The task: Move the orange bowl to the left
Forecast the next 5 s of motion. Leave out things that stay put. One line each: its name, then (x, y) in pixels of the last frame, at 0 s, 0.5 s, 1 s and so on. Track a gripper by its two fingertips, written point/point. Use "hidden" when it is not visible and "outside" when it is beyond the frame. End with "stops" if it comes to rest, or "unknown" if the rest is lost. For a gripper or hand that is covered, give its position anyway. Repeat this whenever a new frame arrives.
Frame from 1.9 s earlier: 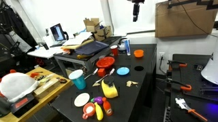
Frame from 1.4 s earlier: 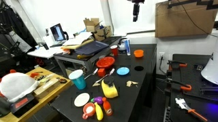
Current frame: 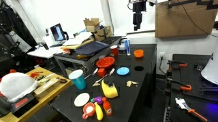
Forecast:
orange bowl: (139, 53) (139, 53) (139, 53) (139, 53) (139, 53) (139, 53) (139, 53) (139, 53) (138, 49) (139, 45) (137, 47)
gripper: (138, 29)/(136, 31) (140, 35)/(136, 39) (143, 40)/(139, 44) (143, 44)/(140, 49) (140, 46)/(137, 51) (139, 49)/(136, 54) (139, 51)/(137, 56) (139, 54)/(139, 55) (137, 51)/(137, 51) (139, 47)/(138, 47) (138, 49)/(138, 49)

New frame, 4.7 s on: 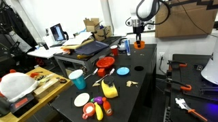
orange bowl: (139, 45) (136, 48) (133, 50) (130, 52) (129, 55) (130, 59) (126, 66) (125, 72) (124, 77) (125, 79) (127, 78)
gripper: (139, 47)/(139, 47) (137, 50)/(137, 50) (133, 52)/(133, 53) (131, 55)/(131, 55) (131, 58)/(131, 58) (131, 62)/(132, 63) (126, 69)/(126, 69) (127, 76)/(127, 77) (125, 80)/(125, 80) (125, 83)/(125, 83) (125, 81)/(125, 81)

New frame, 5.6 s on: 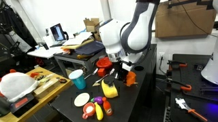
orange bowl: (129, 78) (129, 81) (130, 85) stops
gripper: (125, 82)/(125, 82) (127, 85)/(127, 85) (125, 87)/(125, 87) (124, 84)/(119, 90) (124, 70)/(118, 79) (127, 56)/(125, 63) (125, 43)/(124, 49) (121, 38)/(119, 43) (119, 40)/(116, 45) (120, 42)/(116, 48) (121, 42)/(117, 48)

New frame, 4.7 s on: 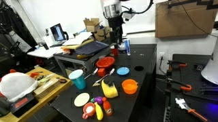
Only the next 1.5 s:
gripper: (120, 42)/(116, 48) (122, 41)/(117, 46) (120, 38)/(115, 43) (117, 34)/(111, 40)

